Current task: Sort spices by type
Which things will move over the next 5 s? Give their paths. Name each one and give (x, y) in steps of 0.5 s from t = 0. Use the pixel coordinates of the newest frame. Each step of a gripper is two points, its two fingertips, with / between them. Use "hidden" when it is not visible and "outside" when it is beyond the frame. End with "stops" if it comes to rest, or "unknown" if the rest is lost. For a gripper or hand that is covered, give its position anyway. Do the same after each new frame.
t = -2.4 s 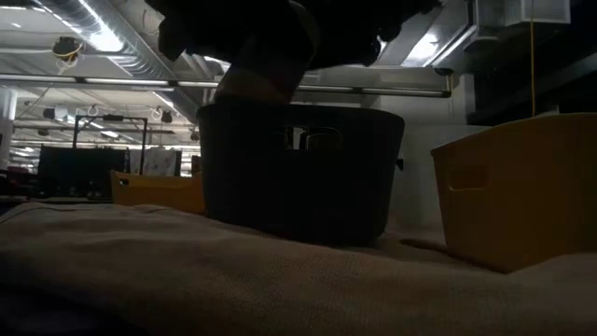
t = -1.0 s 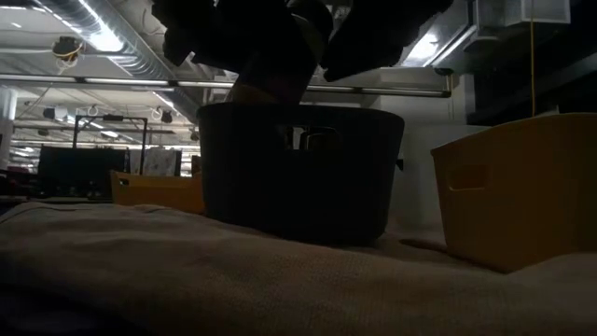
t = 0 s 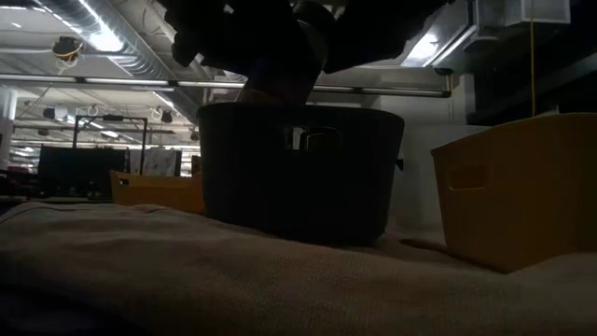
large spice jar with dark lid: (283, 73) (281, 77) (281, 81) (287, 83) (284, 93) (277, 120) (276, 128) (275, 132) (274, 136) (273, 139) (271, 141)
robot's left gripper: (295, 80)/(314, 70) (294, 80)/(314, 69) (295, 91)/(316, 79) (297, 96)/(321, 82) (297, 106)/(319, 90) (291, 124)/(314, 110) (283, 134)/(308, 119) (288, 152)/(312, 136) (289, 148)/(307, 137) (291, 147)/(309, 135) (287, 152)/(303, 139)
robot's right gripper: (314, 42)/(323, 59) (314, 35)/(320, 60) (304, 46)/(311, 70) (309, 53)/(315, 76) (311, 54)/(316, 77) (307, 87)/(312, 104) (307, 87)/(312, 104) (308, 88)/(313, 105) (309, 38)/(314, 62) (274, 50)/(284, 75) (267, 70)/(276, 95)

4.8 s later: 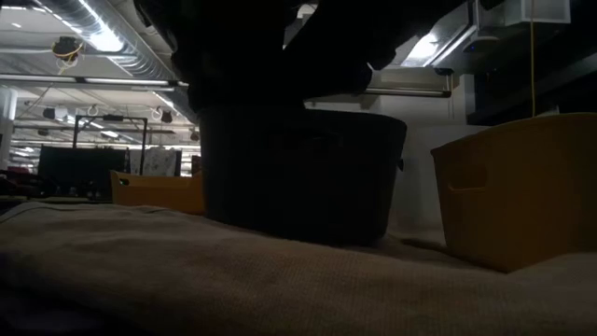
robot's left gripper: (289, 149)/(306, 137) (286, 156)/(305, 142) (277, 148)/(295, 126) (274, 151)/(290, 131) (277, 156)/(292, 135) (282, 157)/(294, 139) (286, 157)/(296, 140) (283, 157)/(292, 142) stops
robot's right gripper: (268, 67)/(277, 92) (269, 75)/(277, 99) (270, 74)/(278, 98) (270, 74)/(278, 98) (271, 77)/(279, 100) (271, 76)/(279, 100) (278, 72)/(285, 96) (356, 38)/(348, 65) outside/(455, 10) (498, 30)/(466, 62) (502, 90)/(467, 112)

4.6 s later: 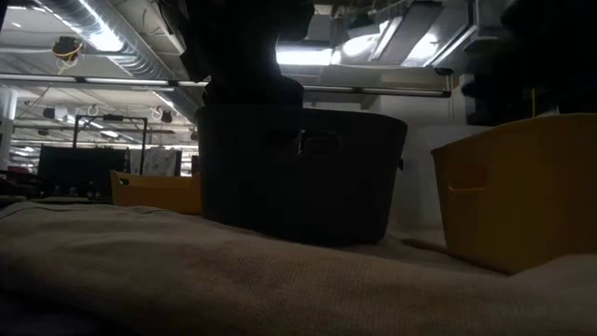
robot's left gripper: (282, 157)/(290, 141) (281, 158)/(289, 142) (281, 158)/(289, 142) (281, 158)/(289, 142) (281, 158)/(289, 142) (282, 158)/(290, 143) (284, 155)/(293, 138) (286, 154)/(295, 135) (289, 127)/(301, 90) (290, 36)/outside outside
robot's right gripper: (495, 50)/(465, 79) (501, 99)/(467, 119) (507, 112)/(476, 129) (500, 147)/(478, 158) stops

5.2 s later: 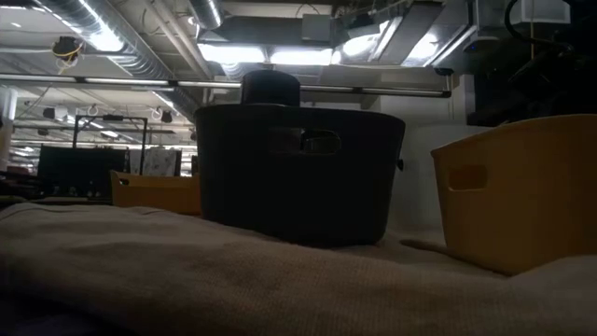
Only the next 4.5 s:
robot's left gripper: outside (189, 24)/outside (158, 40)/(137, 7) (158, 67)/(138, 42) (163, 87)/(143, 65) stops
robot's right gripper: (500, 146)/(478, 157) (500, 146)/(478, 157) (501, 149)/(476, 155) (488, 103)/(467, 118) (512, 57)/(483, 81) (505, 80)/(481, 98) (519, 76)/(488, 94) (521, 57)/(486, 79) (514, 70)/(483, 85) (513, 71)/(482, 86)

